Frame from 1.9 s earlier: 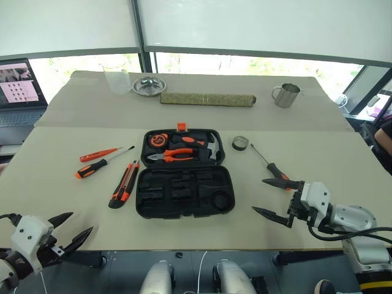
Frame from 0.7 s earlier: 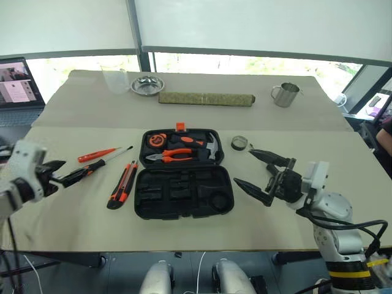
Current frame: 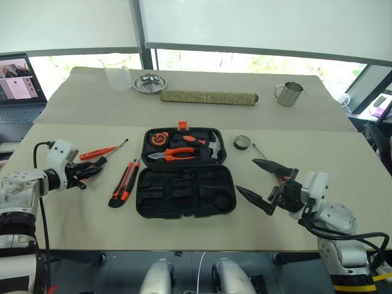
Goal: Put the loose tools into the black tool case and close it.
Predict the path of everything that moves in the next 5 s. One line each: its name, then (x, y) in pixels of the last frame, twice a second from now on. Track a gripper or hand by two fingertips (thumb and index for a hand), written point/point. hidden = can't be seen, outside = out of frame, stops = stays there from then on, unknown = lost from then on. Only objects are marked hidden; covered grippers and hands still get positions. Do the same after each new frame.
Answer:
black and orange screwdriver: (103, 160) (149, 151) (175, 175) stops
black and orange screwdriver: (274, 168) (274, 168) (274, 168) (274, 168) (274, 168) (274, 168) (274, 168) (274, 168) (274, 168) (277, 167) (250, 150)
left gripper: (98, 164)/(103, 168) (142, 149)/(144, 159) (168, 171)/(168, 177) (170, 169)/(170, 175) (174, 165)/(175, 170) (177, 166)/(178, 169) (182, 171)/(182, 173) (159, 166)/(165, 180) (144, 167)/(152, 191) (137, 167)/(146, 197) (129, 168)/(140, 196)
right gripper: (252, 160)/(236, 186) (262, 163)/(246, 190) (265, 165)/(247, 192) (264, 164)/(246, 192) (260, 166)/(243, 193) (258, 168)/(242, 195) (264, 168)/(246, 194) (279, 167)/(262, 187) (282, 165)/(267, 179) (279, 167)/(274, 172) (249, 150)/(252, 157)

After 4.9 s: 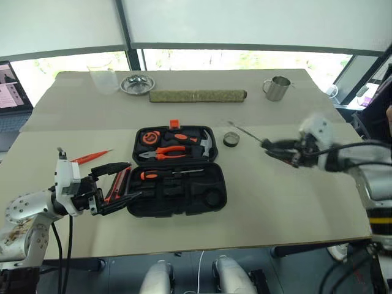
black and orange screwdriver: (265, 143) (191, 175) (194, 176) (194, 178) (193, 180) (192, 180) (192, 180) (192, 180) (194, 180) stops
orange voltage tester pen: (100, 153) (100, 153) (100, 153) (100, 153) (100, 153) (100, 153) (100, 153) (100, 153) (100, 152) (105, 153) (126, 161)
left gripper: (132, 164)/(142, 193) (119, 181)/(132, 208) (119, 181)/(131, 208) (119, 179)/(131, 206) (119, 177)/(131, 205) (107, 182)/(122, 207) (50, 208)/(74, 219) (50, 175)/(75, 181) (78, 148)/(100, 155) (102, 154)/(106, 157) (119, 160)/(122, 168)
right gripper: (262, 145)/(265, 152) (196, 171)/(198, 178) (197, 172)/(199, 179) (193, 169)/(193, 177) (189, 170)/(187, 177) (192, 174)/(191, 180) (233, 165)/(225, 184) (245, 157)/(234, 184) (245, 151)/(231, 178) (247, 148)/(232, 175) (244, 166)/(237, 200)

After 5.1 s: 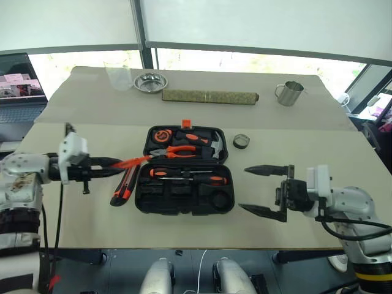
orange voltage tester pen: (130, 163) (165, 185) stops
left gripper: (123, 161)/(125, 170) (153, 179)/(154, 189) (159, 178)/(160, 187) (160, 176)/(159, 190) (165, 177)/(165, 186) (169, 181)/(170, 184) (170, 181)/(171, 184) (106, 172)/(123, 190) (107, 180)/(127, 195) (115, 183)/(131, 192) (125, 182)/(136, 191)
right gripper: (244, 170)/(238, 205) (244, 171)/(238, 206) (244, 172)/(236, 205) (243, 172)/(236, 205) (241, 174)/(233, 207) (239, 174)/(231, 206) (238, 174)/(230, 205) (241, 173)/(233, 204) (239, 172)/(231, 204) (238, 169)/(230, 201) (240, 168)/(231, 200)
human hand on the left: outside outside outside outside outside outside outside outside (14, 115)/(29, 107) (12, 117)/(27, 109) (3, 119)/(20, 108)

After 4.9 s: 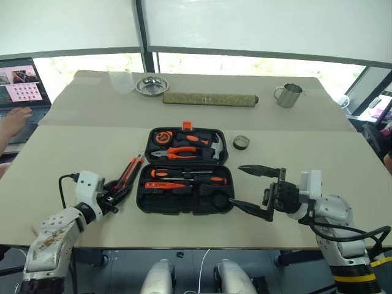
orange and black utility knife: (125, 179) (160, 195) (165, 198) (170, 200) stops
left gripper: (119, 181)/(133, 186) (148, 188)/(149, 208) (158, 181)/(157, 205) (168, 174)/(165, 203) (172, 188)/(171, 200) (178, 198)/(178, 202) (176, 191)/(177, 197) (167, 173)/(171, 184) (143, 154)/(151, 173) (136, 147)/(145, 171) (148, 148)/(157, 174)
right gripper: (238, 167)/(228, 199) (247, 171)/(240, 205) (248, 172)/(240, 205) (248, 173)/(240, 206) (246, 173)/(237, 206) (245, 173)/(236, 205) (251, 171)/(240, 202) (266, 167)/(253, 195) (285, 163)/(269, 184) (266, 149)/(254, 165) (235, 139)/(232, 150)
human hand on the left: (3, 119)/(20, 108) outside outside (13, 116)/(36, 107) (15, 115)/(31, 107) outside outside outside outside outside outside

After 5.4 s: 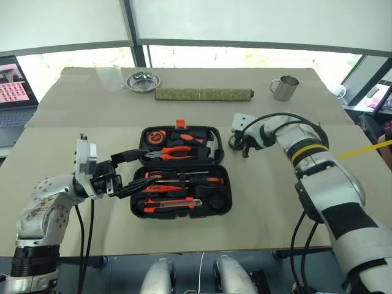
black tool case: (183, 172) (183, 172) (184, 172) (185, 172) (186, 173) (186, 173) (188, 179) (189, 181) (189, 179) (190, 175) (187, 173)
black and orange screwdriver: (176, 174) (176, 174) (177, 174) (178, 174) (179, 175) (180, 175) (181, 182) (181, 183) (182, 183) (182, 180) (181, 174)
black and orange screwdriver: (194, 181) (194, 181) (195, 180) (196, 181) (197, 183) (198, 183) (199, 189) (199, 190) (200, 190) (200, 187) (198, 181)
orange voltage tester pen: (164, 187) (164, 187) (165, 187) (167, 187) (167, 188) (168, 188) (169, 196) (169, 198) (170, 197) (171, 194) (168, 189)
orange and black utility knife: (171, 203) (171, 203) (172, 203) (173, 203) (173, 205) (174, 205) (177, 214) (177, 216) (178, 214) (179, 210) (176, 203)
roll of black tape: (236, 143) (221, 158) (218, 194) (221, 201) (221, 204) (222, 204) (226, 210) (227, 211) (227, 211) (228, 206) (224, 198)
left gripper: (150, 151)/(159, 178) (149, 180)/(153, 211) (146, 187)/(150, 218) (136, 177)/(142, 202) (123, 162)/(132, 173) (146, 163)/(148, 165) (142, 170)/(144, 172) (146, 160)/(147, 163) (149, 156)/(150, 160) (149, 154)/(151, 157) (140, 158)/(142, 163)
right gripper: (234, 142)/(233, 148) (221, 161)/(219, 167) (219, 197)/(217, 204) (227, 191)/(227, 203) (235, 170)/(237, 186) (229, 169)/(229, 172) (234, 173)/(233, 176) (231, 163)/(230, 166) (228, 158)/(228, 161) (226, 153)/(226, 156) (229, 153)/(229, 158)

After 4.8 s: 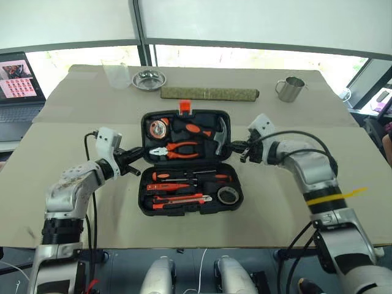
black tool case: (189, 164) (183, 187) (186, 193) (183, 190) (182, 183) (182, 176) stops
orange and black utility knife: (179, 201) (171, 206) hidden hidden hidden hidden hidden hidden hidden hidden hidden
roll of black tape: (228, 195) (219, 203) hidden hidden hidden hidden hidden hidden hidden hidden hidden
left gripper: (146, 148)/(147, 151) (130, 171)/(134, 180) (114, 170)/(124, 180) (139, 162)/(141, 165) (137, 172)/(139, 175) (146, 166)/(147, 168) (181, 159)/(183, 162) (182, 159)/(183, 162) (184, 162)/(185, 165) stops
right gripper: (226, 144)/(227, 147) (233, 166)/(232, 175) (258, 190)/(255, 205) (231, 217)/(231, 219) (219, 194)/(219, 196) (222, 186)/(222, 188) (208, 197)/(208, 199) (203, 194)/(203, 196) (203, 186)/(203, 189) (205, 187)/(205, 189) (203, 196)/(203, 198)

